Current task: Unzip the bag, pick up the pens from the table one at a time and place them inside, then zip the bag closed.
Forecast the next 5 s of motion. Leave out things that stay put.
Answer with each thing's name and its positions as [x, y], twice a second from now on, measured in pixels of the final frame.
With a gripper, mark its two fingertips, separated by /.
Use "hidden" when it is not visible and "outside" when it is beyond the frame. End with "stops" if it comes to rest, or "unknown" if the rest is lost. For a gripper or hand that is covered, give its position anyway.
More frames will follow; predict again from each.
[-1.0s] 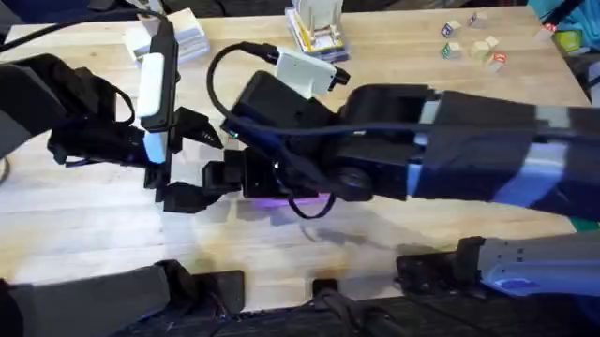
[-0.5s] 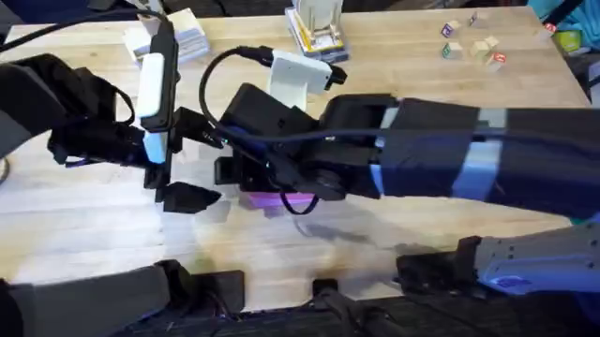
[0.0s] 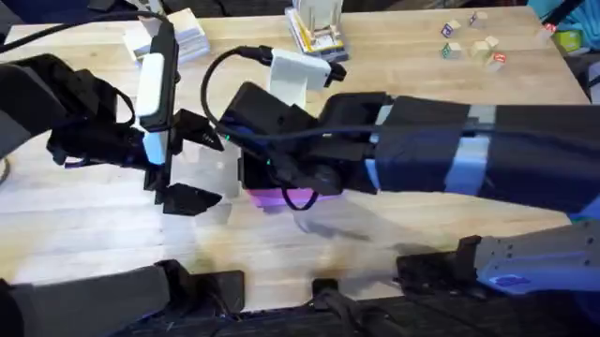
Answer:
pink zippered pencil bag: [295, 182] [298, 180] [300, 176] [302, 171] [304, 168] [306, 167] stops
robot's left gripper: [224, 148]/[224, 191] [228, 141]/[231, 185] [242, 138]/[243, 184] [261, 136]/[263, 162] [263, 149]/[263, 149] [263, 149]/[263, 149] [266, 149]/[266, 149] [264, 150]/[264, 150] [264, 150]/[264, 150] [264, 150]/[264, 150] [262, 129]/[265, 170]
robot's right gripper: [256, 172]/[256, 172] [253, 157]/[253, 157] [254, 149]/[254, 149] [255, 143]/[255, 143] [280, 139]/[280, 139] [352, 140]/[352, 140] [384, 142]/[384, 142] [401, 172]/[401, 172] [387, 151]/[416, 161] [390, 130]/[435, 145] [396, 132]/[442, 141]

